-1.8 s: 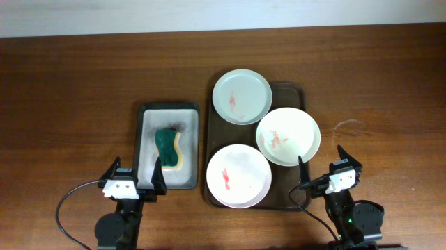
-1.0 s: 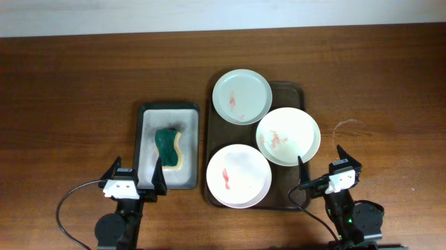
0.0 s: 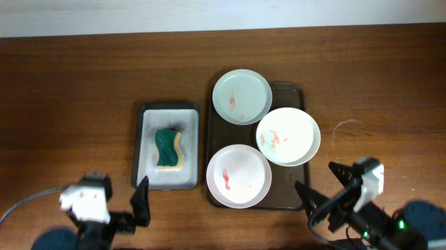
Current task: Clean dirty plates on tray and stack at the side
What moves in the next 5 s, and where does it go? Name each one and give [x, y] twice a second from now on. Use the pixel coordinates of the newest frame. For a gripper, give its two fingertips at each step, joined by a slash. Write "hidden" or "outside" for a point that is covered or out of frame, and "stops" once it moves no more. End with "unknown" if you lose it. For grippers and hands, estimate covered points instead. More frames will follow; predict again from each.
pale pink plate: [239, 176] [239, 176] [239, 176] [239, 176] [240, 174] [239, 168] [239, 167] [240, 164] [241, 164] [238, 163] [249, 161]
cream plate: [288, 137] [288, 137] [288, 137] [289, 135] [289, 134] [291, 132] stops
green and yellow sponge: [168, 149] [168, 149] [168, 150] [172, 150] [186, 151] [229, 160] [234, 163] [245, 162] [240, 167] [216, 146] [186, 152]
robot's left gripper: [101, 175]/[147, 179] [131, 159]/[165, 156] [159, 149]/[182, 146] [170, 145]/[170, 145] [181, 149]/[181, 149] [238, 162]/[238, 162] [233, 167]/[233, 167] [242, 158]/[242, 158] [249, 171]/[249, 171] [209, 149]/[209, 149] [163, 148]/[167, 147]
robot's right gripper: [298, 182]/[329, 164] [287, 193]/[313, 176] [295, 193]/[325, 176] [285, 178]/[301, 176] [268, 169]/[268, 169] [269, 167]/[269, 167] [269, 167]/[269, 167] [270, 166]/[270, 167] [270, 166]/[270, 167] [268, 167]/[269, 167] [278, 161]/[278, 161]

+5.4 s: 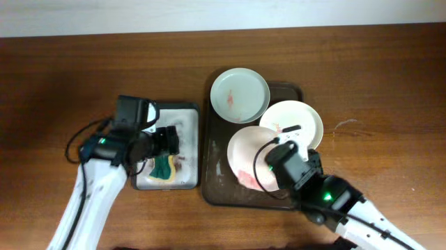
pale pink plate: [259, 159] [259, 141] [261, 135] [258, 132] [259, 136] [336, 128] [374, 145] stops
cream plate: [291, 129] [291, 129] [291, 129] [291, 129] [291, 129] [291, 129] [291, 129] [287, 133] [270, 144] [252, 152] [252, 152]
robot's left gripper: [149, 143]/[178, 139] [139, 140]/[175, 136] [139, 140]/[175, 136] [139, 140]/[175, 136] [139, 140]/[175, 136] [139, 140]/[175, 136] [139, 140]/[175, 136] [139, 140]/[175, 136] [139, 140]/[175, 136] [149, 153]/[172, 149] [164, 157]/[174, 156]
robot's right gripper: [293, 154]/[293, 153] [287, 142]/[287, 142] [293, 139]/[293, 139] [294, 134]/[294, 134] [281, 137]/[281, 137] [404, 144]/[404, 144] [359, 131]/[373, 142] [321, 130]/[321, 131] [287, 157]/[287, 157] [277, 144]/[289, 142] [275, 148]/[287, 147]

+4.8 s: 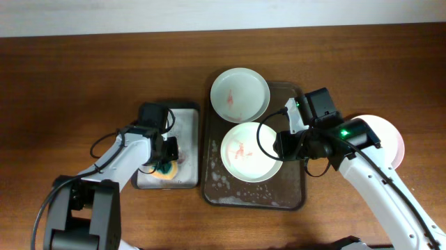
cream plate: [252, 152] [252, 152] [251, 153] [248, 155] [246, 156] [253, 149] [249, 153] [259, 151] [265, 145] [259, 140] [261, 138]
green and yellow sponge: [164, 162] [167, 165] [186, 162] [216, 155] [226, 147] [246, 142] [231, 150] [196, 143] [178, 154] stops
robot's left gripper: [166, 155]/[166, 155] [160, 164]/[173, 162] [185, 129]/[185, 129] [253, 144]/[253, 144] [224, 151]/[224, 151] [264, 147]/[264, 147] [227, 154]/[227, 154] [179, 130]/[179, 130] [153, 144]/[177, 139] [145, 141]/[179, 135] [145, 141]/[179, 135]
robot's right gripper: [275, 148]/[287, 146] [275, 149]/[287, 148] [280, 151]/[287, 151] [280, 152]/[280, 152] [275, 154]/[275, 154] [283, 154]/[283, 154] [277, 155]/[277, 155] [295, 144]/[295, 144] [297, 146]/[297, 146] [287, 141]/[287, 141] [287, 141]/[287, 141]

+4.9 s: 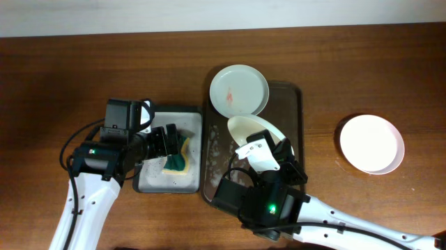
cream plate: [261, 139] [262, 136] [269, 133] [335, 109] [365, 138] [371, 144] stops
pale blue plate: [239, 92] [239, 92] [239, 92] [239, 92] [239, 92] [239, 92] [256, 125] [257, 145] [255, 151] stops
green and yellow sponge: [176, 154] [176, 154] [176, 154] [176, 154] [176, 154] [176, 154] [176, 154] [176, 154] [177, 155] [177, 149] [178, 138]
small soapy water tray: [169, 149] [169, 149] [169, 149] [169, 149] [169, 149] [169, 149] [169, 149] [169, 149] [169, 151] [168, 154] [168, 158]
robot's left gripper: [145, 141]/[179, 135] [145, 141]/[179, 135] [145, 141]/[179, 135] [145, 141]/[179, 135] [145, 141]/[179, 135] [145, 141]/[179, 135] [145, 141]/[179, 135] [145, 141]/[179, 135] [176, 158]/[178, 157] [166, 148]/[177, 146] [173, 141]/[173, 141]
robot's right gripper: [287, 141]/[287, 141] [288, 141]/[288, 141] [298, 137]/[298, 137] [369, 123]/[369, 123] [384, 135]/[400, 155] [260, 96]/[275, 93] [283, 112]/[283, 112] [279, 147]/[292, 148] [288, 147]/[315, 147] [285, 155]/[310, 155] [283, 158]/[295, 158]

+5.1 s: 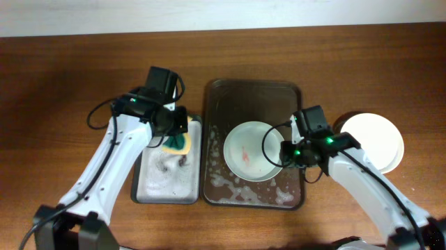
pale blue plate: [255, 151] [254, 151] [246, 151] [251, 147] [254, 150] [262, 150] [262, 141] [273, 130] [311, 129] [349, 128] [372, 131]
green and yellow sponge: [178, 135] [239, 143] [231, 149] [241, 149] [225, 153] [173, 147] stops
robot's left gripper: [177, 125]/[177, 125] [240, 133]/[240, 133] [227, 148]/[227, 148] [270, 147]/[270, 147] [222, 143]/[222, 143] [169, 138]/[172, 138] [150, 136]/[186, 135] stops
robot's right gripper: [280, 156]/[292, 155] [284, 150]/[284, 150] [280, 153]/[280, 153] [283, 152]/[283, 152] [279, 153]/[279, 153] [296, 145]/[296, 145] [287, 144]/[287, 144] [291, 132]/[292, 132] [293, 129]/[293, 129] [320, 124]/[320, 124] [389, 156]/[398, 173]

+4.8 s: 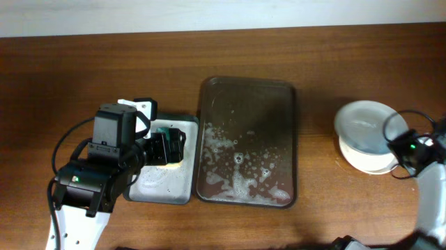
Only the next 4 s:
pale blue plate: [371, 128] [372, 136] [372, 143] stops
robot's left gripper: [148, 137]/[185, 135] [148, 137]/[185, 135] [148, 137]/[185, 135] [148, 137]/[185, 135] [135, 133]/[174, 133] [128, 156]/[164, 159] stops
robot's right gripper: [396, 148]/[396, 148] [334, 129]/[363, 137] [302, 181]/[338, 155] [286, 168]/[317, 147] stops

